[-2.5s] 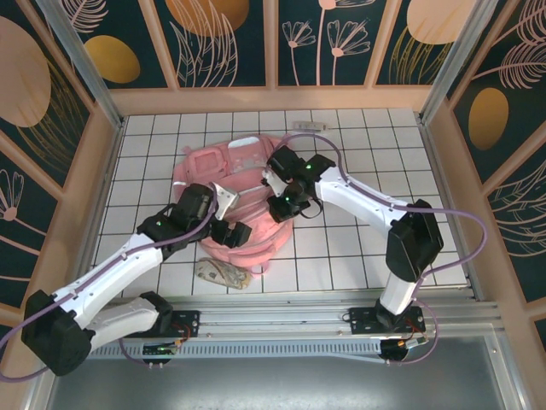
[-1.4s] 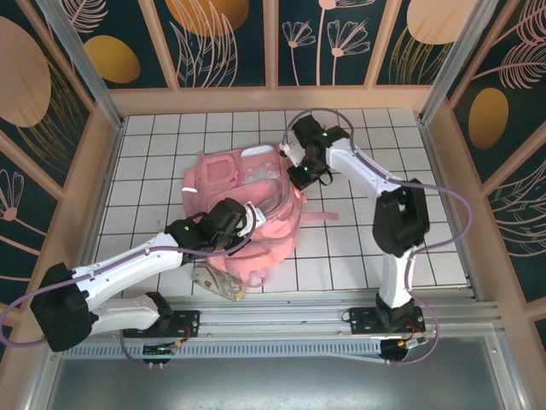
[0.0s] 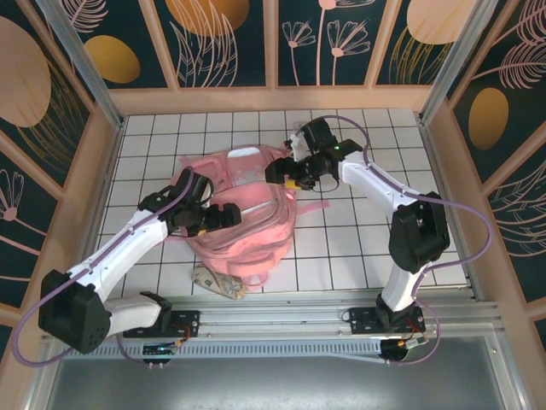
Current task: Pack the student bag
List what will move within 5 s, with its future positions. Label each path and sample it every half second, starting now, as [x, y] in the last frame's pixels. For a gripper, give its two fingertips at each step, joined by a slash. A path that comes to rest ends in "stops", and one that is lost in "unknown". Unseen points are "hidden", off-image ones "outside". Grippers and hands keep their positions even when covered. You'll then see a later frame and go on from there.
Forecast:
pink backpack: [238, 208] [238, 207] [238, 205] [244, 197] [238, 196] [236, 195] [236, 195] [236, 195] [240, 197] [244, 198] [244, 200]
robot's left gripper: [209, 228]/[236, 221] [214, 239]/[238, 225] [217, 244]/[238, 229] [216, 212]/[216, 212] [201, 217]/[202, 216] [200, 225]/[201, 225] [200, 227]/[201, 226] [200, 227]/[200, 226] [201, 224]/[201, 224] [211, 219]/[211, 219] [209, 213]/[209, 213]
robot's right gripper: [266, 182]/[285, 187] [264, 184]/[279, 185] [262, 182]/[278, 182] [265, 194]/[278, 188] [274, 196]/[280, 182] [264, 202]/[267, 182] [263, 208]/[265, 184] [261, 214]/[262, 199] [263, 222]/[263, 222] [257, 237]/[257, 237] [261, 237]/[261, 237]

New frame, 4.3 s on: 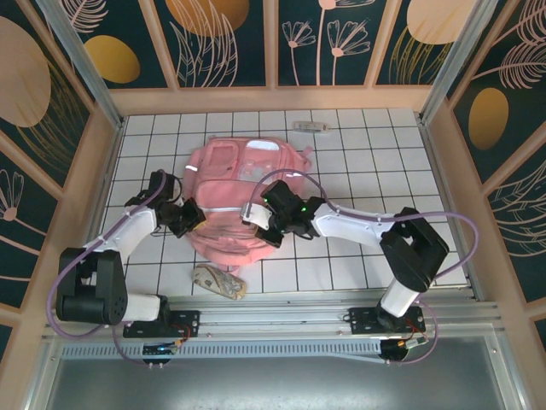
pink backpack: [243, 198] [245, 199] [242, 202] [241, 200] [241, 199] [243, 200] [252, 203] stops
robot's left gripper: [204, 222]/[204, 222] [212, 215]/[212, 215] [202, 214]/[202, 214] [203, 212]/[203, 212] [206, 211]/[207, 210] [204, 207]/[221, 197] [207, 203]/[230, 193] [222, 217]/[224, 216] [217, 211]/[225, 206] [206, 204]/[231, 203] [227, 231]/[246, 235]
robot's right gripper: [256, 235]/[256, 235] [262, 236]/[262, 235] [255, 235]/[256, 234] [239, 242]/[239, 242] [226, 236]/[227, 236] [228, 232]/[228, 232] [261, 223]/[261, 223] [246, 235]/[246, 235] [223, 242]/[239, 241] [251, 222]/[277, 229] [268, 216]/[287, 229]

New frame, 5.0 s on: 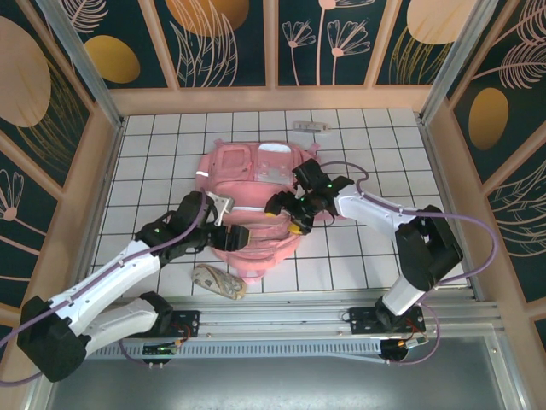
pink backpack: [255, 204] [253, 199] [250, 197] [247, 196] [248, 196] [249, 195] [247, 193] [246, 190] [245, 188] stops
robot's left gripper: [227, 230]/[246, 235] [223, 208]/[245, 216] [228, 201]/[250, 220] [236, 191]/[249, 204] [245, 184]/[246, 185] [245, 178]/[246, 179] [242, 177]/[243, 177] [237, 175]/[237, 175] [240, 172]/[241, 173] [238, 174]/[239, 174] [236, 177]/[237, 177]
robot's right gripper: [268, 216]/[288, 229] [269, 208]/[274, 212] [267, 200]/[267, 200] [267, 195]/[268, 196] [273, 184]/[283, 194] [276, 199]/[288, 206] [285, 198]/[285, 198] [271, 209]/[297, 205] [220, 277]/[234, 250] [214, 295]/[223, 267] [218, 283]/[222, 273]

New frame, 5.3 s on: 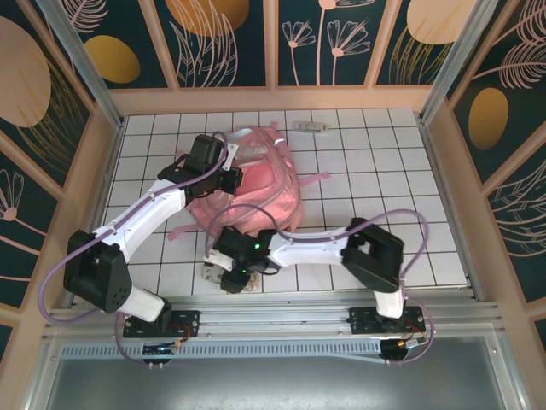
pink backpack: [244, 185] [243, 190] [242, 194] [240, 198] [239, 197] [237, 197] [235, 195] [230, 190] [234, 182] [257, 174] [239, 183]
beige patterned pencil pouch: [229, 277] [242, 249] [255, 221] [264, 198] [259, 198] [254, 198] [247, 196] [237, 192] hidden [255, 182] [235, 194]
robot's left gripper: [236, 176]/[237, 177] [236, 175]/[237, 175] [241, 183]/[242, 184] [238, 186]/[239, 187] [244, 190]/[245, 190] [245, 190]/[246, 190] [241, 187]/[242, 187] [239, 180]/[240, 180] [245, 173]/[246, 173] [248, 175]/[249, 175] [219, 180]/[220, 180]
robot's right gripper: [227, 285]/[232, 271] [259, 236]/[271, 225] [267, 210]/[281, 202] [251, 199]/[270, 195] [266, 189]/[290, 195] [287, 219]/[290, 220] [248, 207]/[250, 208] [240, 200]/[245, 202] [240, 198]/[259, 207] [283, 124]/[300, 141] [319, 98]/[330, 120]

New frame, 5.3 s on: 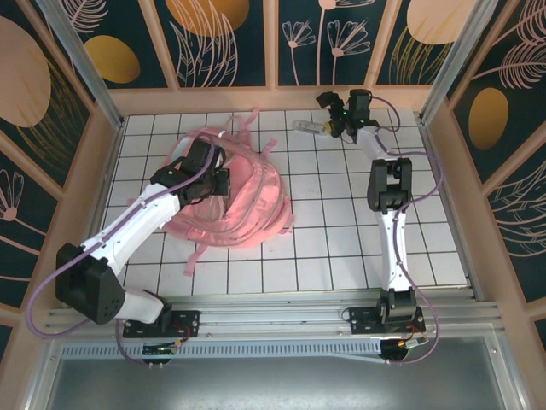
small translucent plastic case: [311, 127] [307, 127] [318, 143] [327, 141] [331, 141] [329, 143] [327, 146] [332, 155] [338, 164] [320, 178] [265, 198]
robot's right gripper: [318, 102]/[326, 123] [314, 100]/[321, 120] [295, 162]/[317, 177] [327, 121]/[350, 131] [321, 127]/[341, 136] [310, 148]/[335, 151] [316, 143]/[340, 151] [326, 144]/[342, 152] [334, 154]/[347, 158] [318, 163]/[331, 167] [246, 204]/[257, 205]

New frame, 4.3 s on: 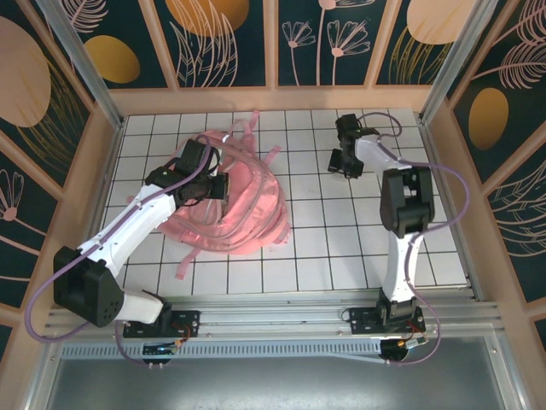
pink backpack: [224, 195] [225, 195] [225, 195] [227, 195] [230, 197] [229, 196] [232, 195] [240, 197] [248, 203] [266, 209] [284, 213]
beige patterned pencil pouch: [221, 203] [223, 202] [224, 201] [226, 200] [228, 202] [229, 200] [233, 194] [237, 194] [245, 199] [263, 206] [281, 213]
small translucent plastic case: [341, 170] [287, 190] [250, 201] [249, 197] [236, 196] [234, 194] [240, 192] [247, 195] [253, 199] [274, 207] [297, 214]
robot's left gripper: [222, 186]/[223, 186] [225, 185]/[226, 185] [225, 186]/[226, 186] [221, 183]/[222, 183] [225, 186]/[226, 186] [226, 183]/[227, 183] [223, 174]/[224, 174] [222, 177]/[223, 177] [238, 186]/[239, 186] [243, 185]/[244, 185] [252, 190]/[274, 188]
robot's right gripper: [335, 171]/[347, 174] [266, 182]/[278, 183] [234, 202]/[247, 203] [229, 196]/[252, 201] [228, 194]/[234, 198] [226, 190]/[230, 192] [216, 181]/[235, 193] [223, 186]/[251, 193] [246, 196]/[266, 200] [248, 188]/[269, 192] [277, 198]/[301, 196]

